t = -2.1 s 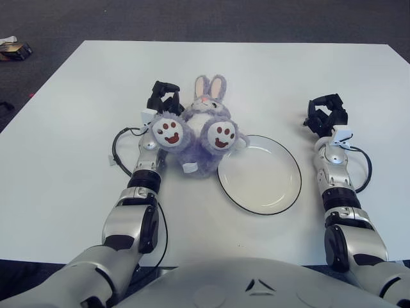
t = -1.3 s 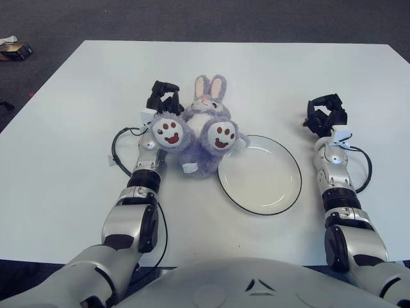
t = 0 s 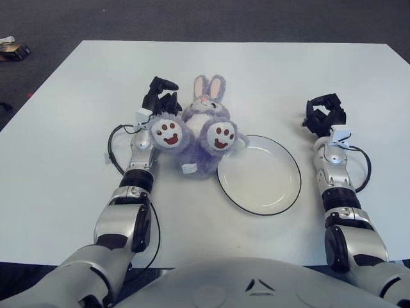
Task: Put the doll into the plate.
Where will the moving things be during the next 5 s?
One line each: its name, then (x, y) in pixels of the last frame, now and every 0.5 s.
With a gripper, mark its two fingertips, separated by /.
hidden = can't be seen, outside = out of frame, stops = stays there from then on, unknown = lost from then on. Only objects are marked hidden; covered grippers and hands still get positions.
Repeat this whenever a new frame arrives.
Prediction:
left gripper: (175, 93)/(177, 88) (165, 99)/(165, 90) (167, 110)/(167, 95) (174, 116)/(177, 93) (182, 120)/(189, 86) (184, 122)/(199, 77) (186, 121)/(209, 76) (185, 117)/(219, 77) (183, 116)/(227, 86) (183, 121)/(231, 104) (180, 122)/(231, 118)

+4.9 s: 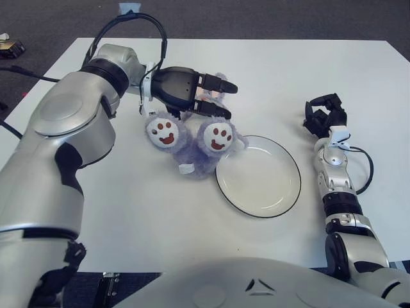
purple plush bunny doll: (199, 130) (197, 133) (197, 134) (198, 131) (199, 130) (201, 128) (207, 126) (210, 129) (211, 131) (210, 120) (208, 104)
white plate with dark rim: (259, 176) (259, 176) (259, 176) (259, 176) (259, 176) (261, 176) (264, 177) (271, 180) (275, 181) stops
left gripper: (180, 121)/(231, 116) (179, 128)/(231, 126) (179, 130)/(231, 129) (182, 131)/(226, 129) (184, 132)/(221, 129) (186, 132)/(218, 127) (185, 133)/(218, 125) (186, 136)/(217, 123) (184, 136)/(213, 121) (181, 130)/(208, 114) (178, 120)/(205, 105)
right gripper: (307, 103)/(311, 102) (307, 104)/(310, 103) (307, 104)/(311, 103) (310, 104)/(313, 103) (312, 104)/(316, 103) (313, 104)/(316, 103) stops

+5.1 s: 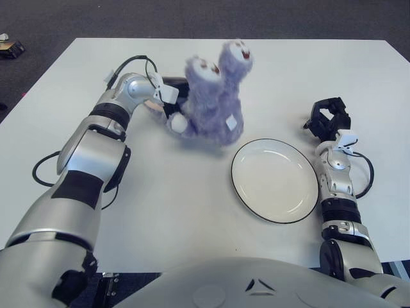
purple plush bunny doll: (208, 101) (206, 82) (214, 69) (229, 72) (247, 81) (270, 96) (283, 112) (289, 134) (287, 142) (285, 143) (287, 147)
left gripper: (177, 118)/(204, 103) (176, 103)/(203, 88) (184, 93)/(213, 77) (198, 98)/(228, 79) (213, 106)/(245, 87) (228, 116)/(262, 98) (236, 125)/(271, 108) (243, 138)/(279, 122) (243, 143)/(280, 128) (243, 145)/(281, 130) (245, 148)/(285, 131)

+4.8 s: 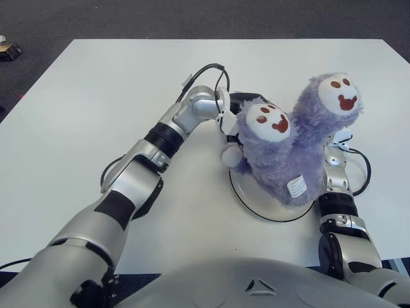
purple plush bunny doll: (284, 143) (291, 153) (297, 163) (300, 169) stops
left gripper: (243, 146)/(281, 131) (248, 151)/(290, 132) (253, 156)/(299, 134) (256, 159)/(305, 134) (256, 157)/(306, 131) (255, 147)/(303, 115) (249, 123)/(290, 81) (245, 90)/(282, 55) (222, 81)/(274, 33) (199, 58)/(225, 23) (172, 69)/(179, 49)
right gripper: (311, 102)/(315, 101) (312, 102)/(315, 100) (312, 101)/(315, 100) (312, 100)/(315, 99) (311, 99)/(313, 98) (301, 105)/(302, 101) (311, 99)/(314, 99) (309, 101)/(313, 100) stops

